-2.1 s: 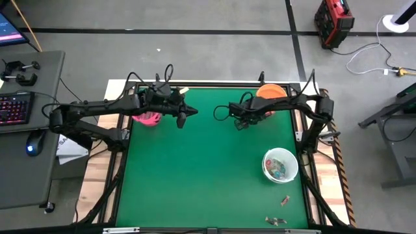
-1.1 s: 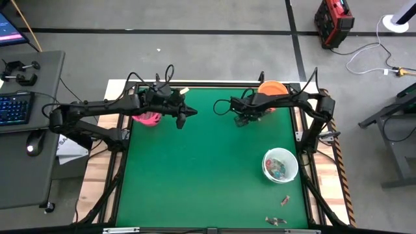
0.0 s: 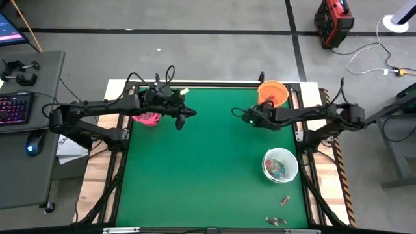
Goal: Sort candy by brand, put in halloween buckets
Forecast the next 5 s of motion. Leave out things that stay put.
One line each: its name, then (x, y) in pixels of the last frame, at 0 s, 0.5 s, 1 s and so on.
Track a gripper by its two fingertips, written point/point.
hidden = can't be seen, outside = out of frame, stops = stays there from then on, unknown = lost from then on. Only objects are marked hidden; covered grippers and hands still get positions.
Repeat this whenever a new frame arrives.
robot's right gripper: (249, 117)/(258, 121) (248, 115)/(258, 117) (252, 117)/(262, 120) (252, 121)/(259, 122) (252, 125)/(252, 125) (255, 112)/(255, 112) (277, 94)/(277, 94) (270, 92)/(279, 93) (238, 127)/(241, 124) (248, 197)/(249, 191) outside/(275, 228)

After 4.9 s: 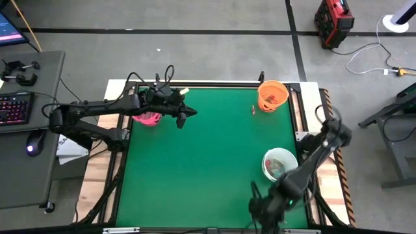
brown wrapped candy: (280, 221) hidden hidden hidden hidden hidden hidden hidden hidden hidden (268, 99)
robot's right gripper: outside/(272, 224) (277, 231)/(283, 220) (272, 228)/(277, 217) (271, 227)/(275, 217) (272, 220)/(272, 219) (260, 202)/(260, 201) (253, 194)/(253, 193) (244, 162)/(244, 162) (268, 106)/(268, 106) (274, 94)/(275, 94) (264, 89)/(273, 91)

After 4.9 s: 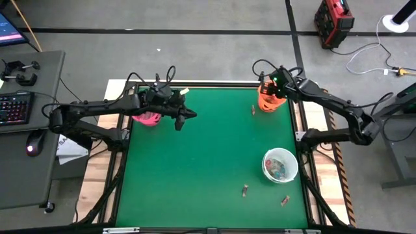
red wrapped candy: (253, 110) (253, 110) (253, 110) hidden hidden hidden hidden hidden hidden hidden (273, 99)
robot's right gripper: (269, 90)/(276, 91) (243, 90)/(251, 91) (241, 108)/(250, 105) (247, 119)/(257, 119) (249, 112)/(258, 114) (250, 110)/(258, 111) (250, 115)/(252, 116) (250, 103)/(251, 103) (273, 93)/(277, 94) (260, 95)/(271, 94) (253, 173)/(255, 169)

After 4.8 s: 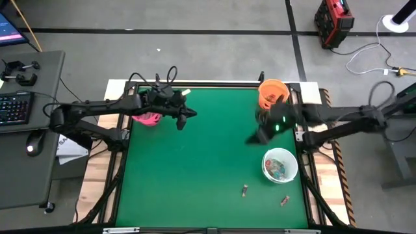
robot's right gripper: (244, 140)/(248, 137) (281, 217)/(286, 213) (284, 218)/(294, 213) (278, 205)/(286, 196) (281, 212)/(291, 205) (279, 205)/(291, 202) (277, 205)/(288, 203) (280, 207)/(280, 207) (281, 204)/(287, 201) (280, 206)/(287, 196) (283, 209)/(286, 199)

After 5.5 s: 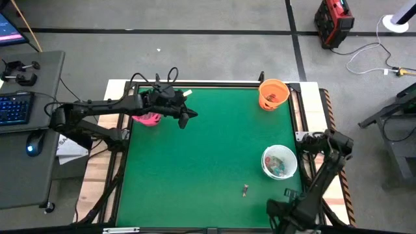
brown wrapped candy: hidden hidden hidden hidden hidden (257, 143) hidden (272, 97) hidden (272, 97) (272, 97)
robot's left gripper: (197, 115)/(197, 115) (197, 115)/(197, 115) (197, 115)/(197, 115) (197, 115)/(197, 115) (197, 115)/(197, 115) (198, 117)/(198, 117) (202, 129)/(202, 129) (201, 137)/(201, 137) (202, 134)/(202, 134) (204, 120)/(204, 120) (204, 112)/(204, 112)
robot's right gripper: (284, 214)/(285, 214) (279, 204)/(279, 202) (281, 214)/(287, 205) (282, 209)/(285, 204) (283, 219)/(283, 218) (261, 129)/(261, 128) (278, 87)/(281, 87) (272, 86)/(280, 85) (243, 140)/(249, 135) (255, 196)/(264, 193) (244, 198)/(255, 196)

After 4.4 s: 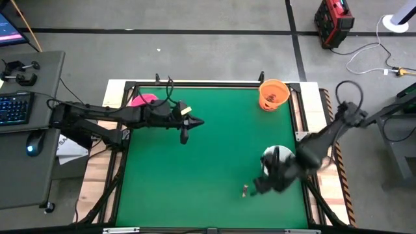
brown wrapped candy: (245, 190) hidden hidden hidden hidden hidden hidden (270, 99) stops
robot's left gripper: (204, 123)/(204, 123) (204, 112)/(204, 112) (204, 112)/(204, 112) (204, 113)/(204, 113) (202, 106)/(202, 106) (201, 121)/(201, 121) (199, 96)/(199, 96) (191, 108)/(191, 108) (163, 116)/(163, 116) stops
robot's right gripper: (257, 186)/(265, 182) (243, 203)/(254, 201) (238, 190)/(248, 191) (241, 191)/(246, 191) (239, 177)/(240, 177) (263, 113)/(264, 113) (274, 90)/(277, 90) (268, 88)/(275, 88) (263, 89)/(269, 90) (263, 118)/(266, 115) (274, 122)/(274, 122)

